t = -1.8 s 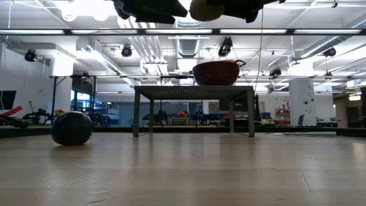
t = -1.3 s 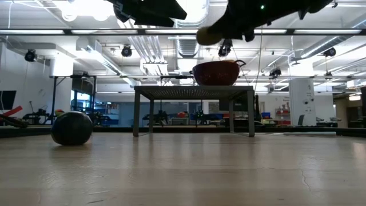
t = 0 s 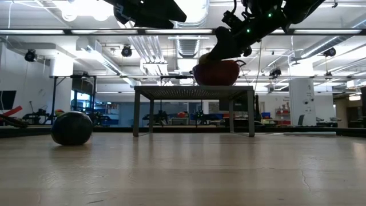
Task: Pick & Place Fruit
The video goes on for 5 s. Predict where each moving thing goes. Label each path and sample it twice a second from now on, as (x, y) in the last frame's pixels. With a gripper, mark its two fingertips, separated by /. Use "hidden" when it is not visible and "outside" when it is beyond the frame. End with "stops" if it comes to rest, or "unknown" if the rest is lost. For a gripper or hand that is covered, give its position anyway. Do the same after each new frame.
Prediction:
robot's left gripper: (170, 26)/(182, 18) (170, 26)/(182, 18) (170, 26)/(182, 19) (170, 26)/(182, 19) (170, 26)/(182, 18) (170, 26)/(182, 19) (169, 27)/(183, 17) (147, 42)/(159, 34) (86, 57)/(99, 55) (87, 72)/(90, 75) (90, 86)/(93, 84)
robot's right gripper: (207, 57)/(213, 59) (208, 60)/(215, 62) (204, 49)/(213, 51) (205, 33)/(211, 36) (205, 32)/(208, 34) (216, 19)/(216, 20) (231, 22)/(231, 22) (233, 27)/(233, 27) stops

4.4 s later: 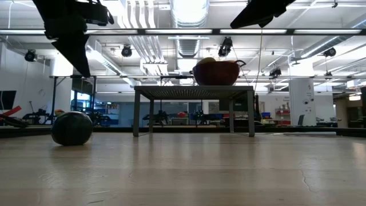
dark green round fruit: (72, 128) (72, 128) (72, 128) (72, 128) (72, 128) (72, 128) (72, 128) (72, 128) (72, 128) (81, 119) (91, 109)
robot's left gripper: (85, 71)/(88, 74) (92, 83)/(95, 82) (93, 87)/(65, 92) (93, 85)/(50, 92) (93, 106)/(48, 119) (100, 106)/(60, 121) (95, 125)/(53, 144) (93, 127)/(52, 144) (92, 127)/(57, 142) (92, 126)/(61, 140) (99, 116)/(78, 123)
robot's right gripper: (232, 27)/(232, 27) (232, 27)/(232, 27) (232, 27)/(232, 27) (230, 24)/(230, 25) (229, 23)/(229, 23) (229, 23)/(229, 23) (229, 23)/(229, 23) (229, 23)/(229, 23) (230, 24)/(230, 24) (228, 19)/(228, 19) (228, 20)/(228, 20)

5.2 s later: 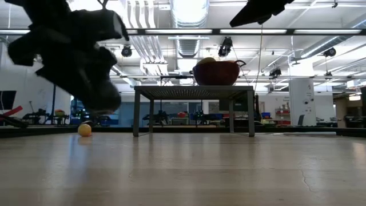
dark green round fruit: (102, 98) (132, 73) (163, 48) (184, 32) (189, 39) (173, 40) (158, 38) (149, 33) (148, 23) (149, 14) (156, 5)
robot's left gripper: (112, 101)/(97, 105) (148, 64)/(150, 65) (172, 41)/(181, 39) (182, 35)/(190, 35) (189, 44)/(195, 46) (170, 46)/(176, 44) (156, 45)/(164, 35) (148, 43)/(153, 31) (152, 34)/(155, 15) (155, 28)/(153, 1) (163, 18)/outside
robot's right gripper: (231, 25)/(231, 25) (241, 38)/(241, 38) (253, 53)/(253, 53) (263, 61)/(263, 61) (265, 52)/(265, 52) (246, 39)/(246, 39) (228, 35)/(228, 34) (205, 46)/(208, 39) (184, 33)/(189, 22) (170, 17)/(176, 1) (161, 2)/outside

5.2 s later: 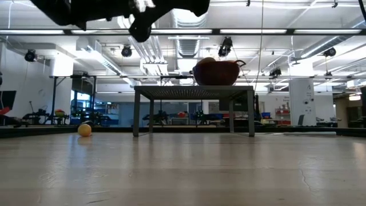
dark green round fruit: (165, 2) (174, 1) (174, 0) (174, 0) (177, 1) (189, 13) (200, 13) (215, 17) (219, 37) (220, 48) (226, 56)
robot's left gripper: (171, 8)/outside (181, 5)/outside (180, 3)/outside (180, 4)/outside (181, 8)/outside (162, 7)/outside outside stops
robot's right gripper: (160, 3)/outside (164, 5)/outside (165, 4)/outside (166, 6)/outside (167, 8)/outside (181, 27)/(186, 16) (193, 28)/(198, 19) (211, 26)/(214, 23) (212, 49)/(216, 46) (216, 59)/(220, 55) (218, 62)/(222, 57)

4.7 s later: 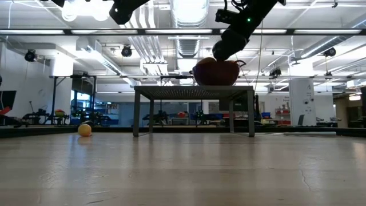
dark green round fruit: (222, 50) (228, 60) stops
robot's left gripper: outside outside (149, 7)/outside (122, 67)/(130, 59) (94, 98)/(105, 102) (77, 113)/(91, 121) (75, 124)/(89, 131) (77, 131)/(92, 136) (79, 131)/(90, 135) (79, 131)/(89, 135) (81, 132)/(87, 134)
robot's right gripper: (218, 61)/(222, 57) (218, 62)/(222, 57) (215, 44)/(219, 40) (236, 28)/(238, 28) (250, 26)/(251, 27) (250, 26)/(251, 27) (251, 29)/(252, 30) (253, 37)/(253, 37) stops

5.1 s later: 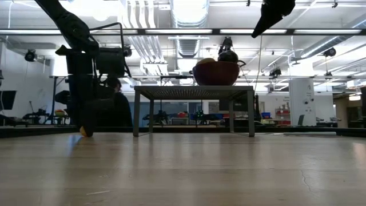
small orange fruit: (86, 130) (88, 125) (108, 93) (130, 49) (142, 22) hidden hidden hidden hidden hidden hidden
robot's left gripper: (81, 132)/(87, 134) (84, 127)/(90, 128) (105, 98)/(111, 95) (130, 60)/(133, 52) (153, 19)/(151, 4) (177, 8)/outside (208, 3)/outside (217, 0)/outside outside stops
robot's right gripper: (253, 37)/(253, 37) (254, 40)/(254, 40) (254, 41)/(254, 41) (244, 38)/(242, 38) (228, 12)/(225, 12) outside outside outside outside stops

